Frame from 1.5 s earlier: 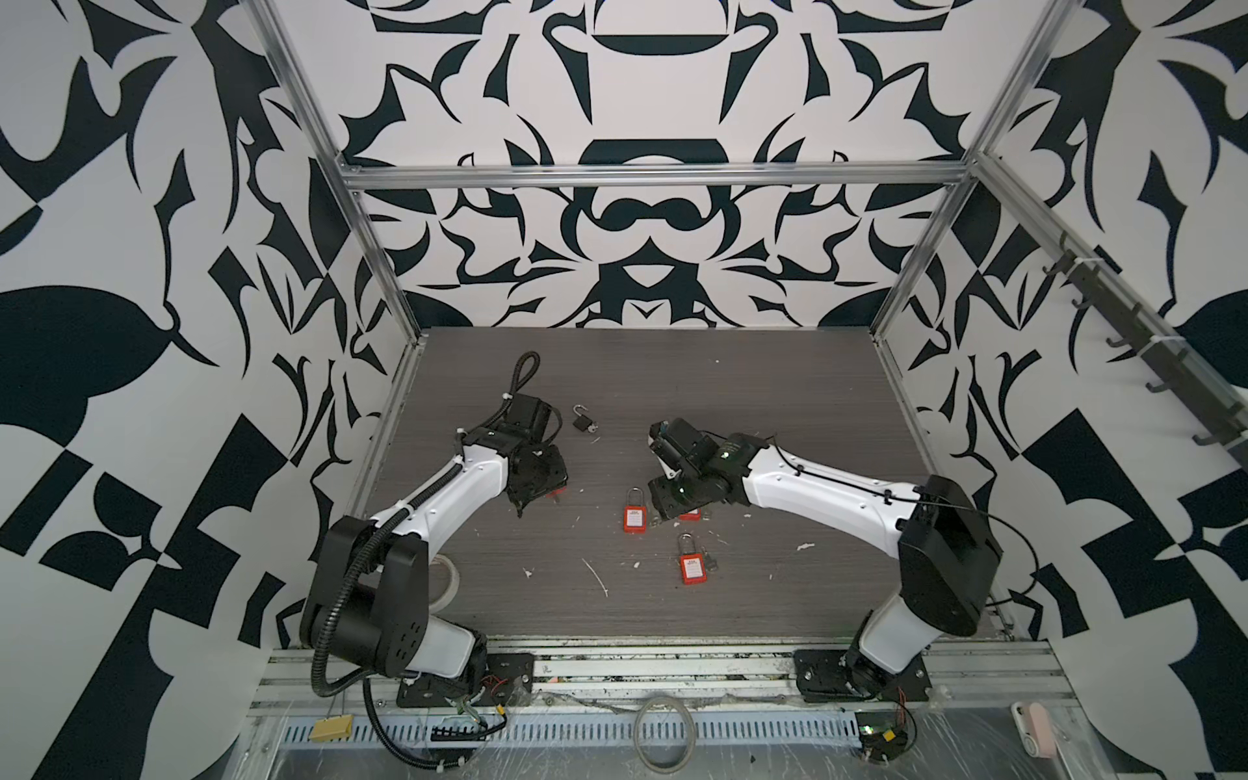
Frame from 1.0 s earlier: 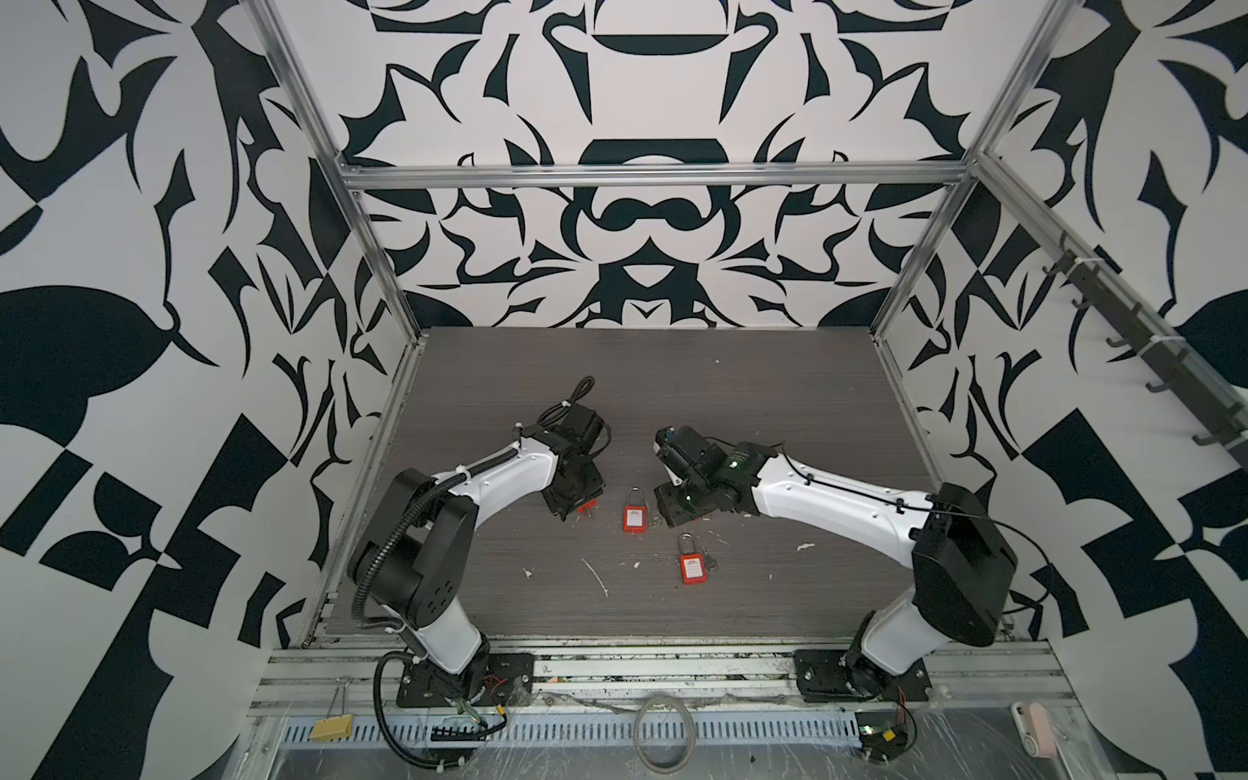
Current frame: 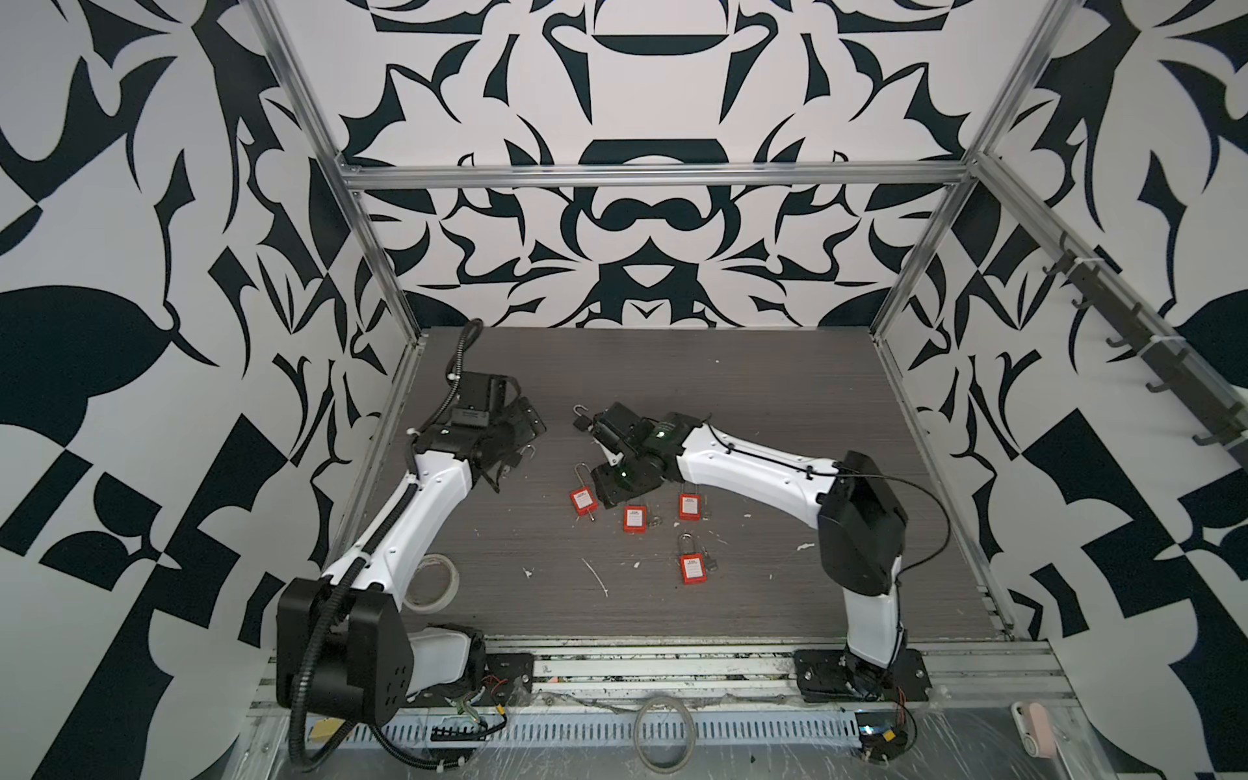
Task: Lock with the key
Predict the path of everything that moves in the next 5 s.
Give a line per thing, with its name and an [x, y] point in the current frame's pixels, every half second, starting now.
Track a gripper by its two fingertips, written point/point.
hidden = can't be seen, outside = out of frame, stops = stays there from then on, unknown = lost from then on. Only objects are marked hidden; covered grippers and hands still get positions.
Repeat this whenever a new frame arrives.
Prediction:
red padlock: [583, 499] [583, 499] [583, 499] [583, 499] [608, 489] [638, 508] [653, 515] [653, 515] [655, 513] [664, 515] [678, 519]
robot's left gripper: [498, 443]/[537, 418] [470, 452]/[519, 433] [470, 459]/[520, 444] [472, 450]/[523, 437] [511, 431]/[551, 434] [575, 437]/[590, 463] [613, 472]/[617, 502] [622, 488]/[623, 505] [629, 499]/[629, 501] [636, 495]/[636, 497] [650, 510]/[650, 512]
robot's right gripper: [599, 495]/[627, 484] [569, 510]/[596, 498] [569, 510]/[594, 498] [577, 508]/[594, 501] [610, 502]/[623, 487] [659, 531]/[664, 508] [662, 527]/[665, 503] [663, 525]/[665, 500] [667, 521]/[668, 496] [675, 532]/[679, 470] [687, 533]/[689, 492]

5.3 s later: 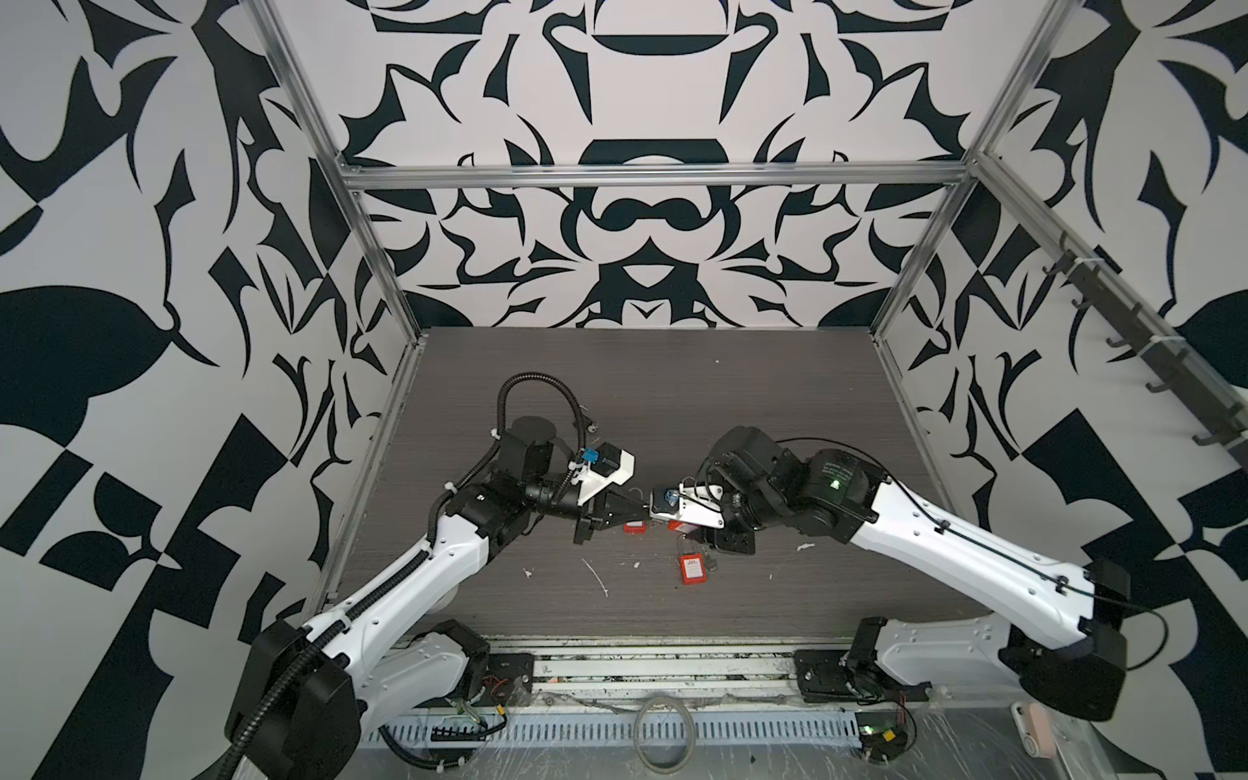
robot's right gripper: [689, 536]/[689, 511] [687, 539]/[687, 524] [691, 548]/[691, 535] [684, 542]/[684, 530] [674, 534]/[675, 495] [732, 526]/[737, 487] [724, 545]/[727, 518] [719, 539]/[724, 509] [736, 543]/[739, 517] [722, 534]/[722, 524] [725, 540]/[725, 538]

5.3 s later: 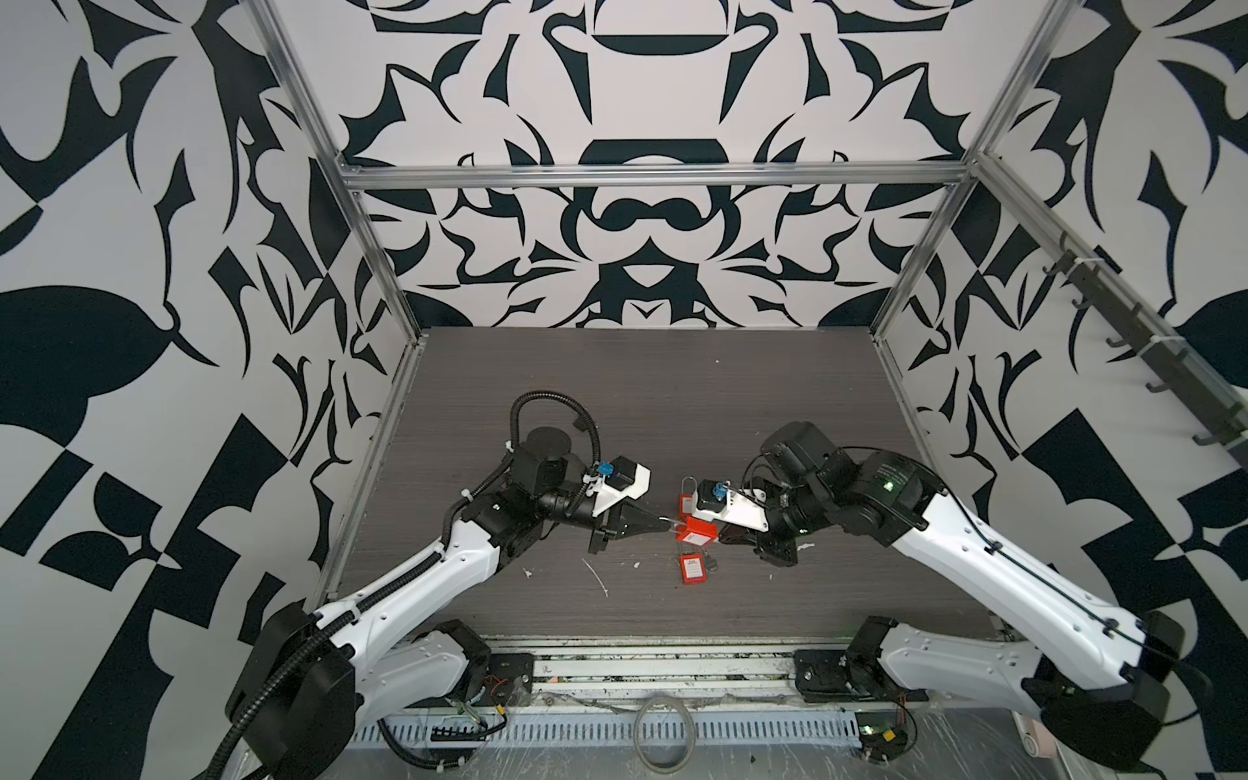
red padlock: [696, 530] [678, 530] [654, 542] [636, 562] stops
small key: [721, 538] [727, 530] [726, 518] [723, 512] [726, 511] [731, 510] [722, 526] hidden hidden [665, 565] [665, 565]
robot's left gripper: [668, 522]/[668, 524] [657, 523]/[657, 525] [640, 531]/[640, 533] [628, 552]/[628, 553] [634, 553]/[634, 555] [637, 542]/[638, 548] [643, 517]/[646, 538] [610, 466]/[623, 486] [577, 465]/[604, 484] [549, 455]/[592, 466] [524, 440]/[570, 437]
robot's right gripper: [723, 538]/[723, 537] [745, 541]/[745, 539] [737, 524]/[737, 523] [732, 524]/[733, 523] [733, 526]/[733, 526] [737, 521]/[738, 521] [733, 529]/[734, 529] [685, 560]/[686, 560] [658, 567]/[664, 566] [651, 555]/[676, 549] [676, 515]/[708, 509]

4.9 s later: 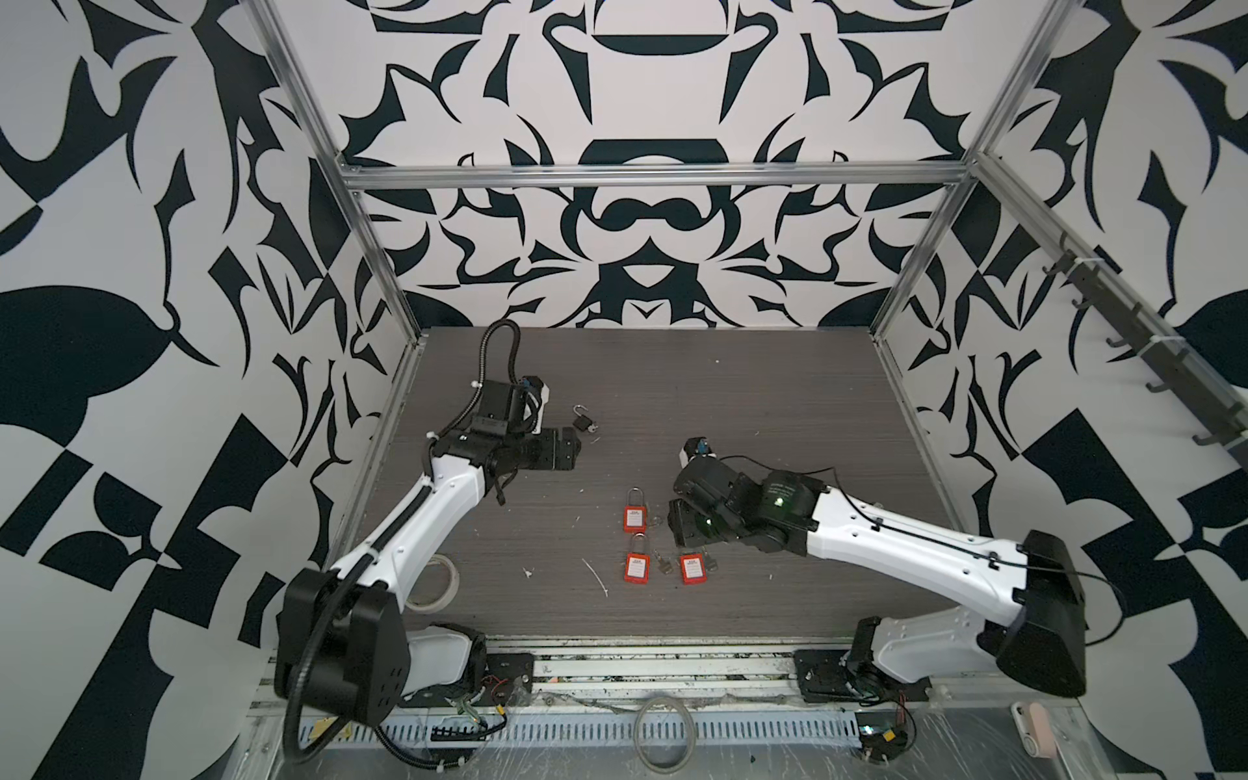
small black padlock: hidden [511, 460] [511, 460] hidden hidden [515, 460] [517, 460] [517, 462] [537, 479] [569, 499] [569, 497]
robot's left gripper: [530, 445]/[577, 445] [498, 442]/[542, 435] [500, 455]/[540, 450] [512, 472]/[548, 464] [514, 462]/[549, 452] [505, 457]/[532, 454] [504, 458]/[529, 455] [508, 460]/[525, 457] [524, 478]/[538, 472] [560, 506]/[582, 490] [514, 452]/[542, 428]
robot's right gripper: [671, 520]/[703, 514] [677, 510]/[708, 500] [688, 482]/[739, 468] [684, 478]/[724, 463] [657, 485]/[684, 467] [659, 489]/[682, 474] [663, 493]/[685, 478] [666, 497]/[688, 482] [666, 498]/[687, 482] [663, 504]/[683, 488] [625, 500]/[643, 485]

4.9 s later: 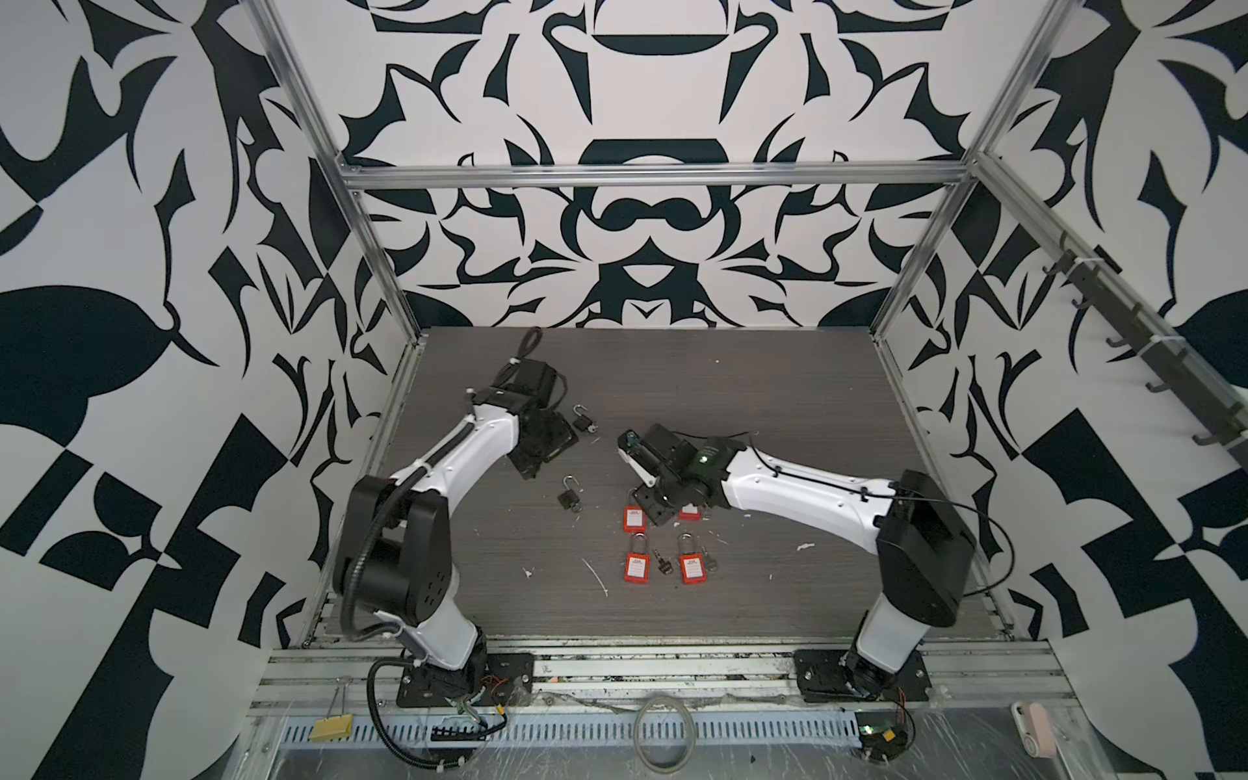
small black padlock: [569, 497] [569, 497] hidden hidden hidden hidden hidden hidden hidden [636, 464] [640, 463]
robot's left gripper: [537, 465]/[566, 443] [476, 445]/[506, 423] [475, 451]/[503, 429] [477, 458]/[506, 436] [477, 461]/[506, 439] [477, 462]/[506, 439] [477, 463]/[506, 440] [479, 462]/[508, 439] [489, 454]/[515, 433] [547, 425]/[570, 421] [565, 423]/[588, 431]
robot's right gripper: [643, 506]/[662, 490] [575, 501]/[594, 488] [559, 505]/[579, 493] [563, 502]/[582, 491] [572, 503]/[589, 487] [569, 505]/[583, 487] [569, 505]/[582, 489] [570, 506]/[581, 492] [572, 494]/[581, 479] [617, 467]/[623, 450] [634, 466]/[639, 453]

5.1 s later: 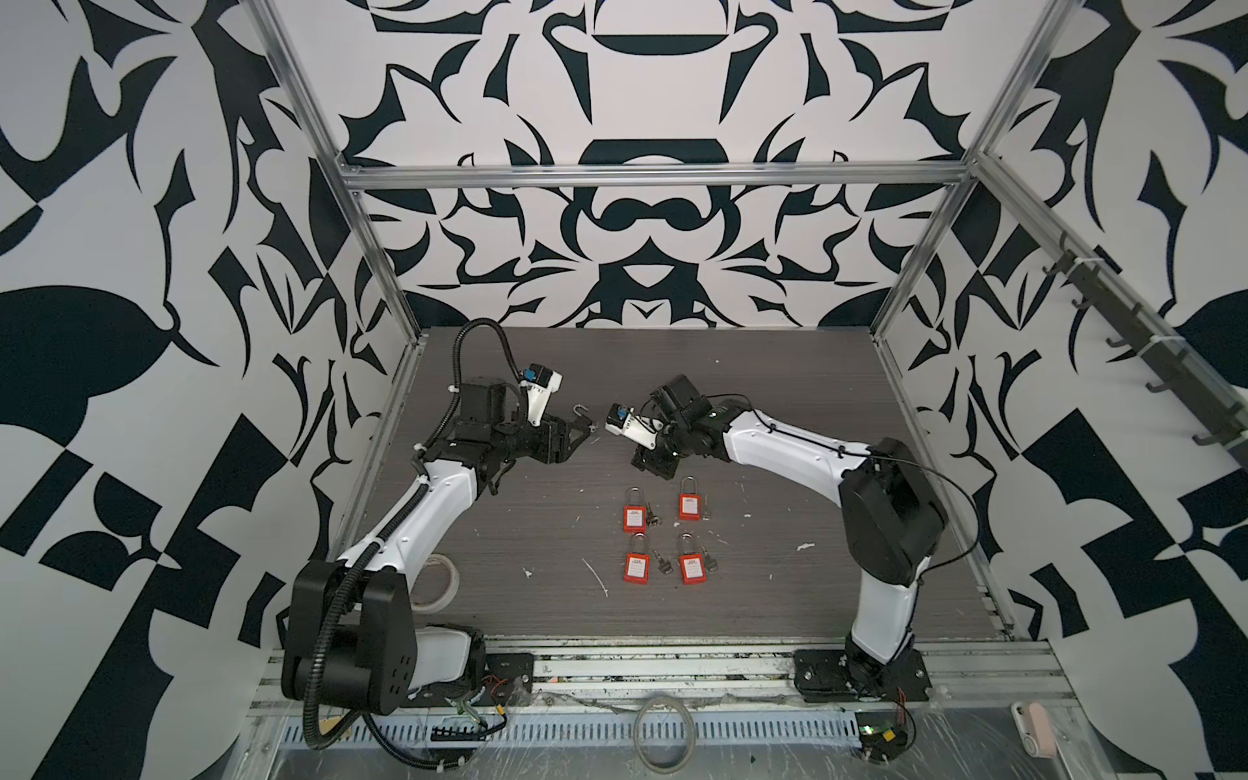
robot's left gripper: [564, 422]/[587, 430] [562, 425]/[585, 432] [562, 428]/[586, 436] [569, 433]/[593, 441] [574, 440]/[599, 444] [575, 445]/[601, 447] [573, 447]/[600, 449] stops
robot's right gripper: [634, 463]/[640, 450] [622, 446]/[627, 434] [635, 461]/[641, 446] [654, 464]/[664, 443] [654, 452]/[677, 447] [647, 460]/[677, 464] [630, 452]/[659, 457] [598, 438]/[625, 437] [625, 442]/[656, 427] [634, 468]/[663, 454] [640, 468]/[660, 459]

